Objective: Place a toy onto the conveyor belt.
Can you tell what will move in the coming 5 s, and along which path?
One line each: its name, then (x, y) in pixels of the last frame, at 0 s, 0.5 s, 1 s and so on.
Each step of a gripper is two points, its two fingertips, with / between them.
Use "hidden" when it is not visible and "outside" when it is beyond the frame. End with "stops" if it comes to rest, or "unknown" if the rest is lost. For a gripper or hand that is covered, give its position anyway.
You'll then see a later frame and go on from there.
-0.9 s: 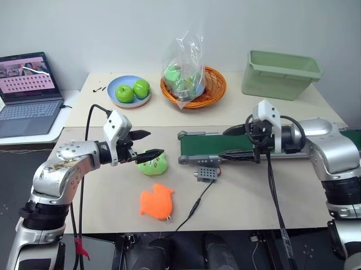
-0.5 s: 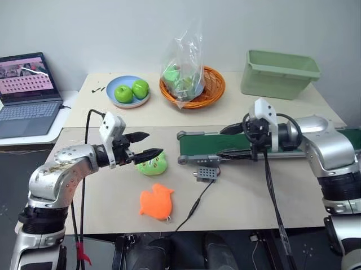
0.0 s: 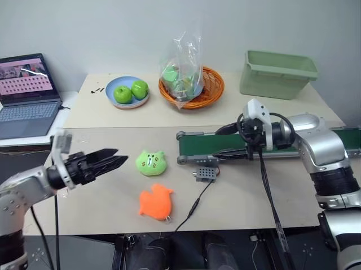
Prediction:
orange plush toy: (157, 202) (157, 202) (157, 202) (158, 201) (157, 200) (146, 171) (157, 141) (161, 131) (161, 125) (174, 128) (187, 132)
left gripper: (118, 150)/(128, 157) (131, 183)/(138, 184) (144, 211)/(149, 208) (149, 206)/(156, 202) (149, 204)/(153, 201) (139, 177)/(141, 174) (149, 146)/(150, 147) (153, 134)/(153, 137) (155, 126)/(152, 130) (168, 128)/(165, 132) (181, 132)/(179, 135)
right gripper: (215, 133)/(212, 155) (216, 134)/(213, 156) (217, 134)/(214, 156) (219, 134)/(216, 156) (220, 134)/(216, 156) (220, 133)/(217, 155) (217, 132)/(213, 154) (217, 133)/(214, 155) (219, 134)/(215, 156) (222, 129)/(217, 151) (228, 129)/(221, 150)

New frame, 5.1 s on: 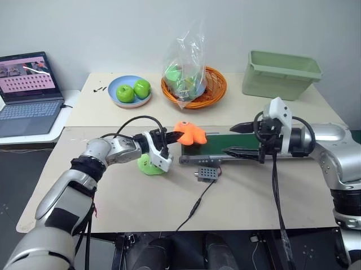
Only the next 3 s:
orange plush toy: (190, 133) (191, 136) (209, 142) (238, 141) (269, 140) (287, 140) hidden
left gripper: (184, 133)/(182, 136) (186, 133)/(183, 140) (183, 127)/(179, 146) (158, 112)/(166, 135) (143, 124)/(154, 143) (138, 126)/(151, 142) (139, 126)/(152, 141)
right gripper: (230, 129)/(222, 150) (234, 129)/(225, 150) (236, 131)/(227, 152) (235, 129)/(226, 150) (225, 126)/(219, 147) (220, 124)/(215, 145) (218, 124)/(213, 145)

